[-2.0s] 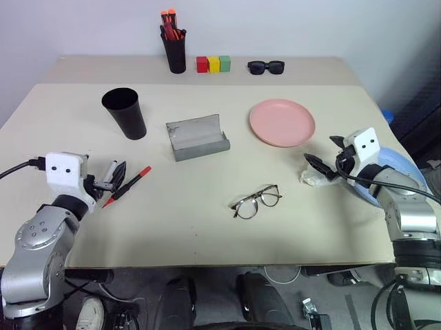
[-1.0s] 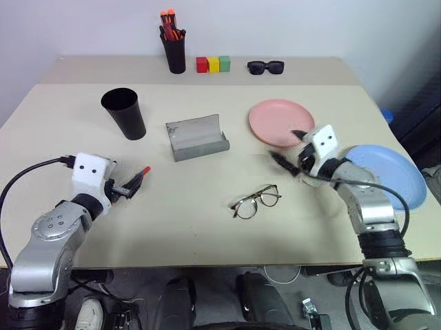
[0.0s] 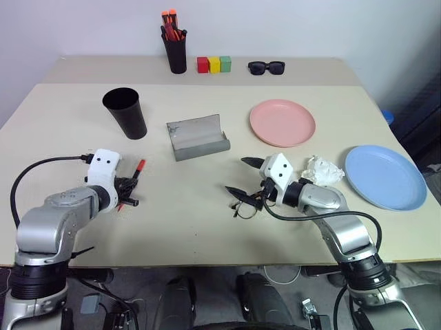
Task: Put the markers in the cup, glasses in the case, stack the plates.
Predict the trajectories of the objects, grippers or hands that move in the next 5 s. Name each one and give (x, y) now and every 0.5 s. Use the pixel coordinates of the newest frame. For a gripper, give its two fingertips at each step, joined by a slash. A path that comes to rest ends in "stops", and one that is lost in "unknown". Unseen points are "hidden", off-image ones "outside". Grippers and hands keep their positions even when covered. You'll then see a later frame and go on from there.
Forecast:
red and black marker: (132, 185) (81, 76) (101, 49) (122, 86) (134, 109) stops
white marker with black cap: hidden (106, 179) hidden hidden hidden hidden (82, 132) hidden hidden hidden hidden
left gripper: (136, 181)/(132, 179) (87, 77)/(81, 76) (104, 49)/(99, 49) (112, 60)/(95, 64) (106, 73)/(75, 82) (103, 130)/(86, 133) (86, 141)/(81, 141) (100, 115)/(85, 116) (115, 89)/(89, 92) (123, 63)/(85, 69) (201, 139)/(175, 124)
right gripper: (225, 186)/(240, 159) (201, 145)/(225, 124) (198, 134)/(225, 117) (200, 132)/(227, 116) (199, 139)/(226, 121) (200, 155)/(223, 134) (200, 166)/(221, 142) (195, 154)/(219, 132) (191, 142)/(216, 122) (189, 142)/(213, 120) (244, 158)/(264, 134)

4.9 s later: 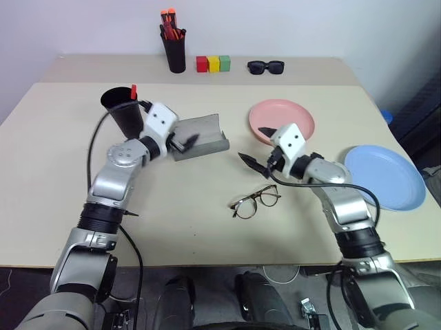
gray glasses case: (197, 138) (197, 138) (198, 158) (197, 167) (197, 168) (197, 168) (197, 168) (197, 168) (196, 168) (192, 171) (191, 171)
round clear-lens eyeglasses: (257, 201) (257, 201) (257, 201) (257, 201) (257, 201) (258, 200) (255, 194) (237, 176) (191, 161) (193, 168) (189, 168)
left gripper: (199, 134)/(170, 119) (206, 159)/(195, 144) (199, 179)/(194, 170) (200, 187)/(197, 173) (195, 193)/(187, 174) (190, 203)/(177, 185) (187, 204)/(173, 187) (173, 198)/(157, 183) (145, 193)/(125, 182) (147, 189)/(127, 178) (157, 176)/(141, 167)
right gripper: (238, 153)/(258, 129) (268, 180)/(288, 156) (258, 183)/(277, 159) (255, 186)/(272, 158) (262, 197)/(271, 166) (263, 199)/(266, 181) (253, 189)/(255, 186) (234, 173)/(236, 169) (193, 159)/(196, 156) (194, 166)/(197, 162) (207, 173)/(219, 158)

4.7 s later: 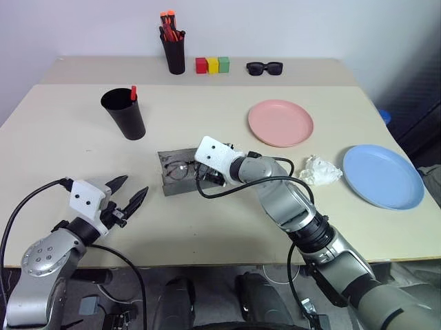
gray glasses case: (191, 171) (192, 171) (193, 172) (195, 176) (198, 182) stops
pink plate: (283, 123) (283, 123) (283, 123) (283, 123) (283, 123) (305, 130) (344, 141) (382, 152) (394, 178) stops
crumpled white paper: (322, 173) (322, 173) (322, 173) (322, 173) (322, 173) (322, 173) (322, 173) (322, 173) (323, 173) (333, 168) (356, 146)
left gripper: (148, 186)/(128, 175) (162, 169)/(150, 162) (177, 153)/(172, 148) (188, 154)/(185, 152) (197, 171)/(194, 168) (205, 162)/(202, 160) (216, 164)/(213, 162) (227, 165)/(224, 163) (229, 169)/(227, 167) (225, 170)/(223, 168) (224, 167)/(222, 165)
right gripper: (189, 171)/(201, 156) (218, 175)/(231, 159) (247, 180)/(262, 161) (257, 177)/(273, 157) (255, 167)/(271, 149) (283, 162)/(296, 146) (324, 169)/(333, 157) (366, 176)/(370, 169) (345, 190)/(365, 164) (318, 181)/(329, 163) (349, 157)/(354, 151)

